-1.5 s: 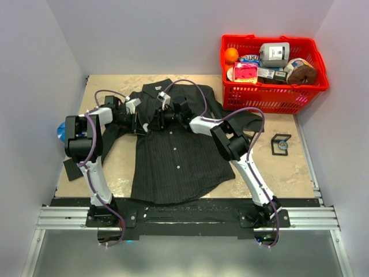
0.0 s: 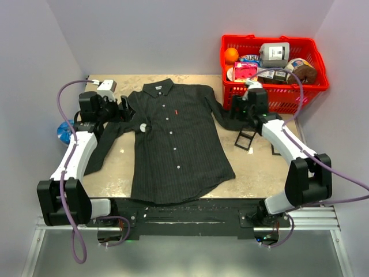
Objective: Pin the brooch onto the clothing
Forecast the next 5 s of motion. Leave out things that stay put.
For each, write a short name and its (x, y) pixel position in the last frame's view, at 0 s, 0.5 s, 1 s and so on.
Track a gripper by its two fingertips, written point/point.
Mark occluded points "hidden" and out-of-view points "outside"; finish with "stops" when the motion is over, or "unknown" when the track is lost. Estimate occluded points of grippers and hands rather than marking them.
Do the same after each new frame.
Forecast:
black hinged display case: (280, 144) (280, 144) (281, 145) (282, 145) (282, 145) (281, 144) (279, 141) (277, 135) (275, 131) stops
robot's left gripper: (118, 110)/(135, 111) (123, 112)/(138, 113) (125, 111)/(140, 113) stops
robot's right gripper: (230, 113)/(244, 114) (266, 123)/(279, 130) (278, 133)/(289, 142) (281, 128)/(292, 136) (280, 129)/(289, 138) (278, 132)/(283, 137) (276, 130)/(278, 133) (275, 126)/(276, 129) (271, 117)/(275, 125) (283, 109)/(292, 122) (281, 128)/(289, 139)

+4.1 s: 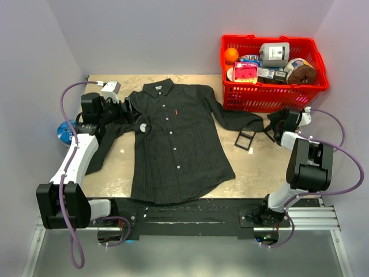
robot's right gripper: (271, 115)/(276, 126) (285, 110)/(293, 123) (279, 129)/(287, 140) (274, 126)/(284, 138) (274, 126)/(286, 136) (276, 119)/(290, 127) (272, 125)/(286, 132) (270, 124)/(283, 131) (275, 127)/(282, 131) (283, 126)/(288, 129) (275, 130)/(287, 136)

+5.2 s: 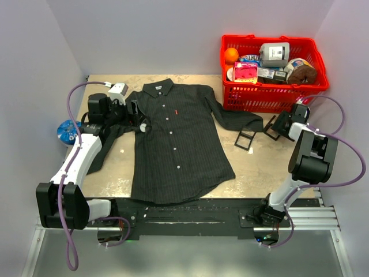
robot's left gripper: (130, 113)/(146, 116) (130, 113)/(146, 116) (130, 113)/(146, 116) (132, 113)/(147, 117) (139, 114)/(154, 119) (154, 119)/(164, 122) (163, 126)/(171, 128) (172, 131)/(177, 133) (177, 133)/(178, 134) (177, 135)/(177, 135) (170, 124)/(170, 124)
robot's right gripper: (275, 129)/(287, 136) (275, 129)/(286, 135) (276, 130)/(284, 134) (280, 123)/(287, 128) (249, 118)/(257, 119) (196, 130)/(204, 127) (171, 139)/(177, 134) (171, 138)/(177, 132) (171, 138)/(178, 133) (170, 138)/(183, 130) (179, 120)/(191, 122)

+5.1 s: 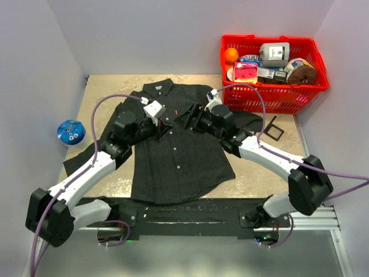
round brooch: hidden hidden hidden hidden hidden (175, 130) (176, 128) (175, 129) (176, 131) (177, 135) (177, 140)
robot's left gripper: (172, 125)/(172, 125) (169, 124)/(169, 124) (174, 125)/(174, 125) (177, 128)/(180, 131) (172, 125)/(186, 138) (160, 117)/(174, 126) (167, 122)/(174, 127) (170, 124)/(173, 127) (173, 128)/(173, 128) (174, 133)/(174, 133) (173, 141)/(173, 141)
robot's right gripper: (175, 120)/(186, 123) (170, 116)/(176, 123) (167, 120)/(171, 127) (172, 124)/(173, 127) (173, 127)/(173, 127) (177, 122)/(177, 122) (176, 122)/(176, 122) (175, 122)/(175, 122) (175, 122)/(175, 122) (178, 121)/(182, 119) (178, 137)/(182, 132)

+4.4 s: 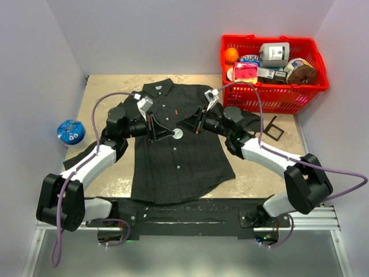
round brooch: (178, 133) (177, 138) (177, 144) (176, 148) (176, 146) (174, 135) (168, 120) stops
robot's left gripper: (174, 132)/(174, 132) (174, 138)/(174, 138) (173, 142)/(173, 142) (174, 144)/(174, 144) (174, 144)/(174, 144) (162, 123)/(170, 134) (162, 130)/(167, 135) (162, 124)/(165, 129) (162, 122)/(164, 125) (163, 122)/(164, 123) (165, 122)/(165, 122)
robot's right gripper: (177, 123)/(179, 123) (179, 130)/(183, 125) (175, 145)/(178, 141) (175, 143)/(177, 140) (175, 143)/(175, 143) (175, 131)/(175, 131) (170, 116)/(170, 116) stops

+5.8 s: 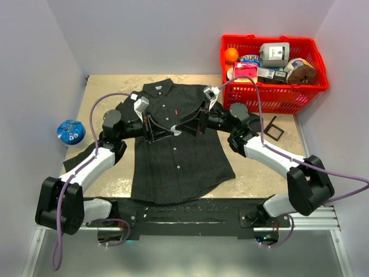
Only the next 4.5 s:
round brooch: (176, 130) (176, 131) (176, 132) (175, 132) (174, 131) (174, 131) (175, 133) (175, 134) (174, 133) (167, 126)
robot's left gripper: (173, 132)/(173, 132) (173, 133)/(173, 133) (173, 134)/(173, 134) (173, 134)/(173, 134) (172, 134)/(172, 134) (172, 133)/(172, 133) (172, 134)/(172, 134) (173, 136)/(173, 136) (172, 134)/(172, 134) (163, 128)/(163, 128)
robot's right gripper: (175, 128)/(179, 121) (174, 132)/(177, 127) (175, 134)/(177, 130) (175, 133)/(177, 131) (175, 134)/(176, 133) (174, 133)/(175, 132) (174, 134)/(175, 134) (175, 137)/(175, 137) (173, 137)/(177, 133) (179, 125)/(187, 119)

